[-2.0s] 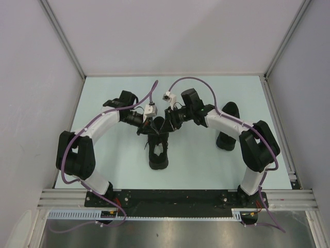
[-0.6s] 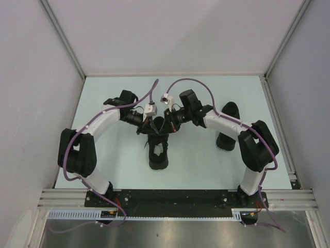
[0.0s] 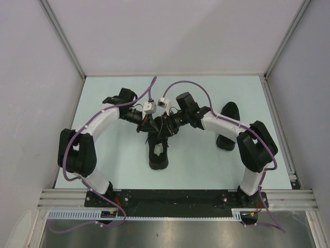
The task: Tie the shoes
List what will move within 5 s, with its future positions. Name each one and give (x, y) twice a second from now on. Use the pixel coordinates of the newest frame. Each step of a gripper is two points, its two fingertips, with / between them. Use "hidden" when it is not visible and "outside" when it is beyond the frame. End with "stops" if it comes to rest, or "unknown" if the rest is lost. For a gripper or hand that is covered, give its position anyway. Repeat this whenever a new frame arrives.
robot's right gripper: (158, 138)/(159, 137) (160, 137)/(161, 135) (159, 133)/(161, 131) (159, 134)/(159, 134) (160, 133)/(160, 133) (160, 133)/(160, 133) (160, 133)/(160, 133) (160, 132)/(160, 132) (161, 131)/(161, 131) (161, 134)/(161, 134) (164, 135)/(165, 133)

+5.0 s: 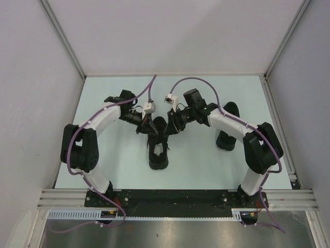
robot's left gripper: (158, 134)/(158, 134) (158, 134)/(158, 134) (158, 134)/(158, 134) (154, 129)/(154, 133) (157, 138)/(156, 144) (160, 140)/(157, 147) (161, 140)/(158, 146) (162, 139)/(160, 144) (162, 141)/(162, 141) (159, 146)/(159, 146) (163, 151)/(163, 151)
robot's right gripper: (164, 135)/(165, 133) (161, 133)/(164, 130) (158, 133)/(159, 131) (159, 133)/(159, 133) (158, 132)/(158, 132) (159, 132)/(159, 132) (159, 132)/(159, 132) (159, 132)/(159, 132) (159, 131)/(159, 131) (161, 128)/(161, 128) (161, 129)/(161, 129)

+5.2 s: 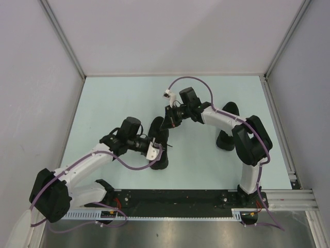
robot's left gripper: (165, 150)/(165, 150) (162, 143)/(162, 143) (158, 132)/(158, 132) (151, 127)/(151, 127) (146, 130)/(146, 130) (144, 131)/(144, 131) (141, 134)/(141, 134) (140, 134)/(140, 134) (140, 135)/(140, 135) (140, 135)/(140, 135) (141, 132)/(142, 133)
robot's right gripper: (161, 128)/(161, 128) (164, 130)/(164, 130) (165, 130)/(165, 130) (168, 131)/(168, 131) (172, 134)/(172, 134) (175, 135)/(175, 135) (177, 135)/(177, 135) (178, 135)/(178, 135) (179, 135)/(179, 135) (179, 136)/(179, 136) (174, 137)/(175, 136)

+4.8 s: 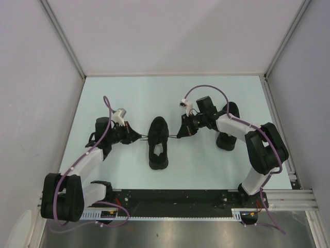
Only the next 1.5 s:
robot's left gripper: (140, 135)/(140, 135) (142, 124)/(149, 128) (122, 92)/(137, 101) (115, 125)/(131, 127)
robot's right gripper: (178, 136)/(178, 136) (168, 128)/(174, 123) (191, 101)/(202, 95) (212, 129)/(225, 126)

